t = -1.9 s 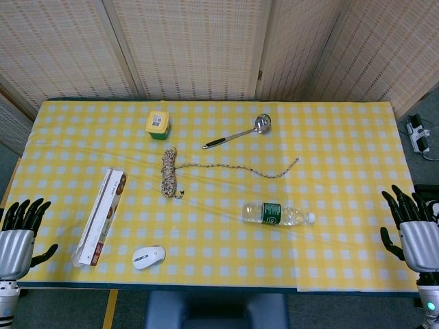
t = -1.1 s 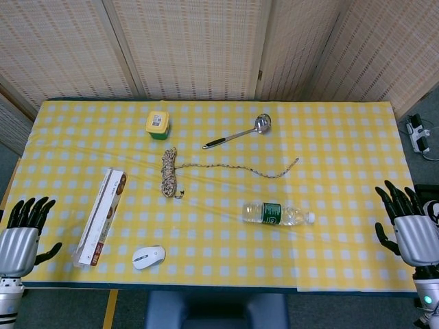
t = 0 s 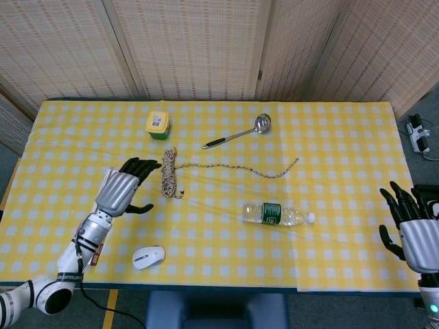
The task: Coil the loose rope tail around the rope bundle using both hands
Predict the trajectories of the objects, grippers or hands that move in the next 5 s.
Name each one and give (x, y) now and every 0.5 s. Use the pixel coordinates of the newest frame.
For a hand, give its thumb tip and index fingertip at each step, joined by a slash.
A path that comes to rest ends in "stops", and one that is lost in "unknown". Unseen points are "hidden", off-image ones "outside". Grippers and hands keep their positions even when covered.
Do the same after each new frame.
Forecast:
speckled rope bundle with tail: (192, 171) (192, 171) (192, 171) (192, 171) (188, 174) (184, 180) (182, 184) stops
left robot hand: (152, 206)/(160, 165) (181, 197)/(189, 159) (188, 192)/(196, 156) (182, 189)/(187, 154) (170, 190)/(172, 158) (166, 191)/(168, 165) (169, 199)/(174, 177) (157, 199)/(161, 177) (154, 196)/(157, 182) (155, 196)/(158, 183) (160, 196)/(164, 183)
right robot hand: (381, 225)/(381, 189) (382, 227)/(381, 190) (383, 229)/(383, 192) (385, 230)/(386, 193) (385, 230)/(385, 193) (385, 231)/(385, 194) (383, 230)/(383, 193) (383, 231)/(383, 194) (385, 232)/(385, 195) (381, 231)/(381, 195) (364, 224)/(359, 192)

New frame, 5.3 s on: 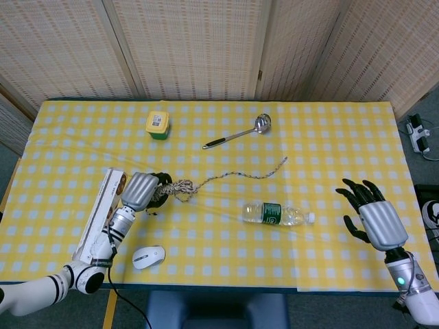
speckled rope bundle with tail: (187, 187) (190, 191) (188, 191) (187, 192) (187, 193) (186, 193) (185, 193) (185, 194) (186, 193) (189, 190) (198, 197)
left robot hand: (166, 195)/(171, 182) (167, 200)/(172, 186) (165, 202)/(169, 188) (163, 203)/(167, 190) (163, 204)/(167, 191) (162, 204)/(166, 191) (161, 205)/(165, 192) (161, 205)/(165, 192) (162, 203)/(165, 191) (167, 200)/(171, 187) (185, 205)/(190, 192)
right robot hand: (346, 217)/(336, 190) (301, 186)/(292, 171) (279, 175)/(273, 163) (268, 179)/(262, 171) (264, 180)/(260, 173) (262, 181)/(259, 175) (262, 181)/(260, 176) (262, 181)/(261, 177) (263, 180)/(263, 176) (260, 177)/(259, 173) (234, 181)/(233, 176)

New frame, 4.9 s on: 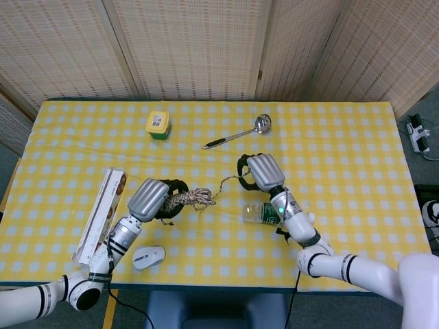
speckled rope bundle with tail: (196, 196) (204, 200) (196, 198) (187, 192) (179, 178) (173, 172) (178, 177) (184, 187) (190, 196) (198, 202) (198, 203)
left robot hand: (182, 205)/(187, 191) (198, 208)/(204, 193) (195, 204)/(198, 189) (186, 194)/(187, 178) (174, 175)/(171, 161) (164, 166)/(158, 150) (171, 176)/(168, 156) (181, 191)/(180, 168) (187, 204)/(189, 183) (195, 210)/(202, 193) (197, 209)/(202, 191)
right robot hand: (240, 179)/(240, 175) (208, 191)/(204, 182) (208, 195)/(207, 190) (213, 214)/(213, 210) (233, 225)/(232, 221) (246, 223)/(246, 219) (236, 199)/(237, 195) (220, 179)/(222, 175) (219, 170)/(222, 166) (211, 173)/(213, 169) (202, 191)/(202, 186)

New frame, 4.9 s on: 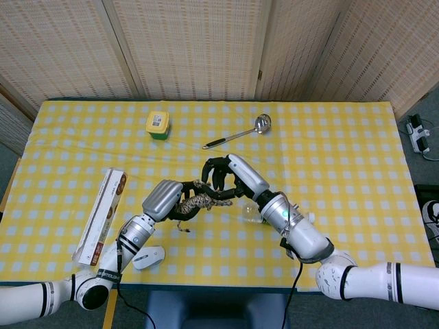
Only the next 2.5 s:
speckled rope bundle with tail: (198, 203) (195, 202) (184, 188) (169, 176) (159, 175) (152, 175)
left robot hand: (198, 208)/(203, 191) (193, 210)/(198, 191) (184, 188)/(183, 172) (170, 178)/(167, 161) (159, 178)/(156, 160) (152, 179)/(150, 160)
right robot hand: (204, 187)/(204, 182) (195, 208)/(194, 202) (200, 220)/(200, 215) (216, 232)/(195, 194) (277, 225)/(263, 189) (324, 222)/(316, 187)

